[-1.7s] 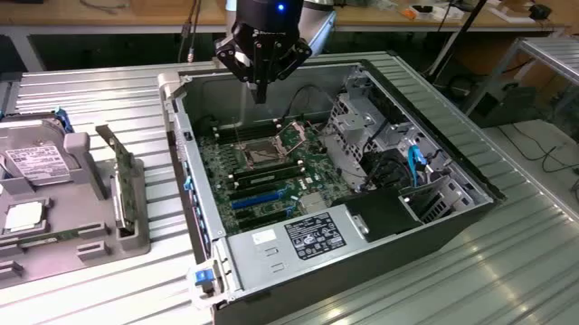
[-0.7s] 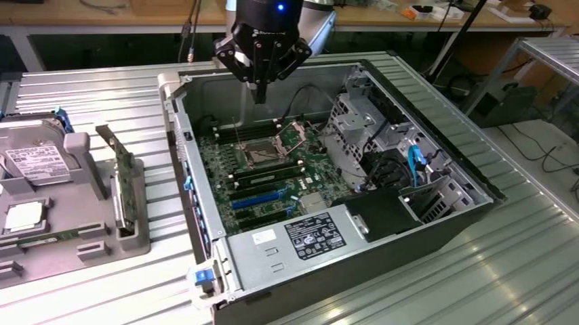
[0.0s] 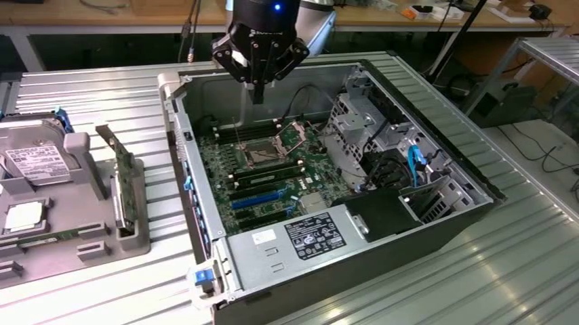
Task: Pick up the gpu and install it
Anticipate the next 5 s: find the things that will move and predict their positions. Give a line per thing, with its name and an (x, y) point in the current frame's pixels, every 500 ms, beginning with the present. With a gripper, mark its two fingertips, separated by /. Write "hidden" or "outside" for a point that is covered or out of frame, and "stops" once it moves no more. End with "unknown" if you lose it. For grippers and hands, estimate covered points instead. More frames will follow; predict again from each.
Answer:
gripper: (256, 98)/(256, 98) (254, 99)/(253, 99) (250, 99)/(250, 99) (250, 99)/(250, 99) (250, 99)/(250, 99) (249, 99)/(249, 99) (240, 100)/(240, 100) (233, 101)/(233, 101) (225, 102)/(225, 102) (219, 103)/(218, 103) (212, 103)/(211, 103)

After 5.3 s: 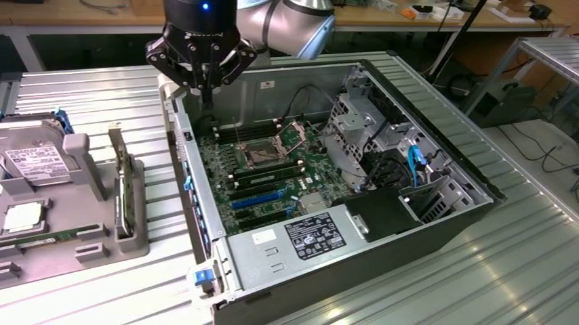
gripper: (207, 104)/(207, 104) (202, 105)/(201, 105) (195, 105)/(194, 106) (189, 106)/(188, 106) (181, 107)/(180, 107) (173, 108)/(172, 108) (162, 109)/(161, 109) (151, 111)/(151, 111) (140, 112)/(140, 112) (129, 113)/(129, 113) (121, 114)/(120, 114)

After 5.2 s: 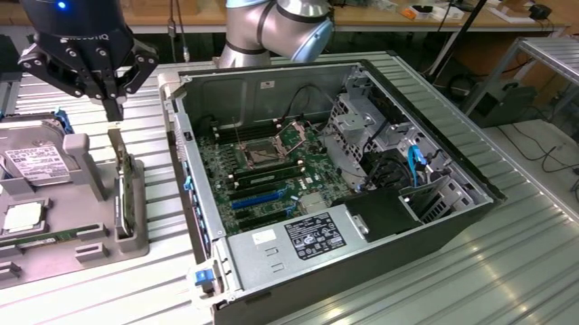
gripper: (118, 115)/(118, 115) (107, 116)/(107, 116) (95, 117)/(94, 117) (86, 118)/(86, 118) (86, 118)/(86, 118) (86, 118)/(86, 118) (90, 118)/(82, 119) (101, 117)/(70, 119) stops

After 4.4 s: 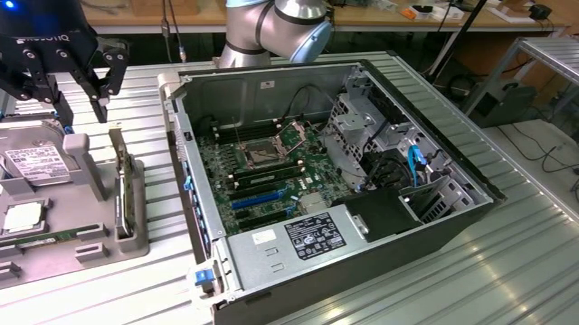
gripper: (101, 117)/(70, 119) (104, 116)/(66, 119) (105, 116)/(67, 120) (105, 119)/(68, 122) (107, 123)/(70, 126) (108, 125)/(71, 129) (109, 129)/(73, 132) (110, 132)/(75, 136) (112, 136)/(76, 140) (113, 140)/(78, 144) (114, 142)/(80, 146)

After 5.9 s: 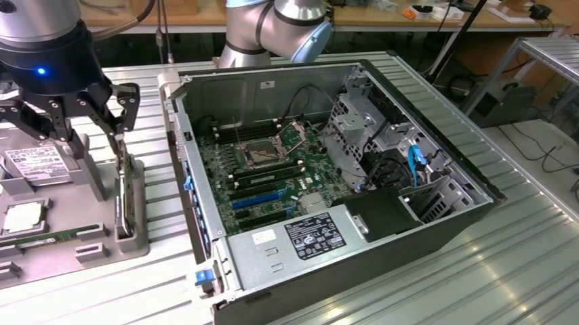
gripper: (115, 148)/(81, 152) (117, 152)/(83, 156) (118, 157)/(86, 161) (120, 162)/(88, 166) (123, 169)/(91, 173) (124, 172)/(93, 177) (125, 177)/(94, 182) (126, 182)/(96, 187) (128, 189)/(99, 194) (131, 192)/(101, 197) (137, 194)/(108, 199)

